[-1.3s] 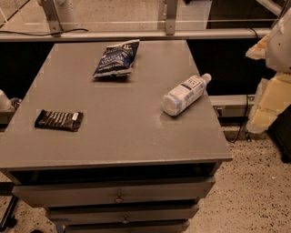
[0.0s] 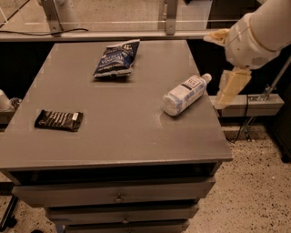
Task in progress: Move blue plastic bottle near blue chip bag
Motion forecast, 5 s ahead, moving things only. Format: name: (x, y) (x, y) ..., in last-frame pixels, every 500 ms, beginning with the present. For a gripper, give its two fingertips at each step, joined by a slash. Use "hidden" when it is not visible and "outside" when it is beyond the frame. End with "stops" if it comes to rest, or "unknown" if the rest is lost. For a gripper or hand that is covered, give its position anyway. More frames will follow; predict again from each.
plastic bottle with blue and white label: (186, 95) (185, 94) (184, 92) (182, 88) (172, 76) (165, 72) (165, 71) (154, 66) (141, 64) (128, 63) (121, 63)
blue chip bag: (117, 59) (117, 59) (117, 59) (117, 59) (117, 59) (117, 59) (117, 59) (117, 59) (112, 59) (105, 58) (98, 58)
robot gripper with yellow fingers: (204, 38)/(218, 107) (184, 51)/(204, 107) (177, 67)/(193, 104) (171, 75)/(184, 99) (162, 64)/(175, 87) (155, 60)/(169, 81) (154, 60)/(168, 81) (145, 55)/(162, 75) (132, 56)/(151, 71) (119, 58)/(139, 70) (111, 58)/(131, 70)

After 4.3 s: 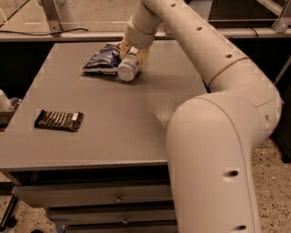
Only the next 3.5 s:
plastic bottle with blue and white label: (131, 63) (123, 63) (116, 63) (110, 63) (109, 66) stops
blue chip bag: (107, 59) (100, 58) (93, 57) (87, 57) (85, 57) stops
robot gripper with yellow fingers: (122, 58)/(141, 70) (114, 58)/(134, 70) (106, 58)/(126, 69) (97, 55)/(122, 69) (86, 46)/(126, 70) (102, 29)/(142, 65) (118, 12)/(158, 60) (129, 1)/(168, 57)

